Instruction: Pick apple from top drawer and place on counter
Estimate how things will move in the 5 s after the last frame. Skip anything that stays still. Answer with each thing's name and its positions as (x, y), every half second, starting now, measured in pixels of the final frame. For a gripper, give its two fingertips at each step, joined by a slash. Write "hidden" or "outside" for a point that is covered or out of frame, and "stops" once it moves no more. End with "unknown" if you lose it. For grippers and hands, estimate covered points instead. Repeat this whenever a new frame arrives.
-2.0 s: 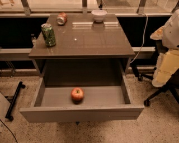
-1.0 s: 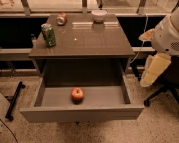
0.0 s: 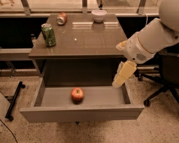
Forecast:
red apple: (77, 94) (77, 94) (77, 94) (77, 94) (77, 94) (77, 94) (77, 94) (77, 94) (77, 94) (78, 94) (79, 91)
robot gripper: (115, 86)/(117, 47) (103, 89)/(107, 54) (92, 92)/(97, 61) (84, 96)/(90, 66) (80, 99)/(86, 70) (77, 100)/(83, 73) (74, 101)/(81, 75) (73, 103)/(81, 80) (73, 104)/(81, 85) (75, 102)/(80, 88) (76, 98)/(82, 86)

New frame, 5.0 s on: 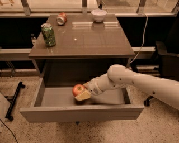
red apple: (79, 91) (84, 83) (90, 73) (98, 62) (101, 59) (101, 55) (100, 49) (96, 46) (92, 42) (89, 39) (88, 38)
robot gripper: (76, 98)/(82, 86) (81, 91)/(86, 78) (88, 82)/(93, 67) (97, 72)/(100, 56) (100, 69)/(103, 53) (97, 64)/(103, 50) (96, 58)/(103, 45) (92, 54)/(99, 42) (88, 49)/(95, 39) (86, 46)/(92, 37) (85, 45)/(91, 36)

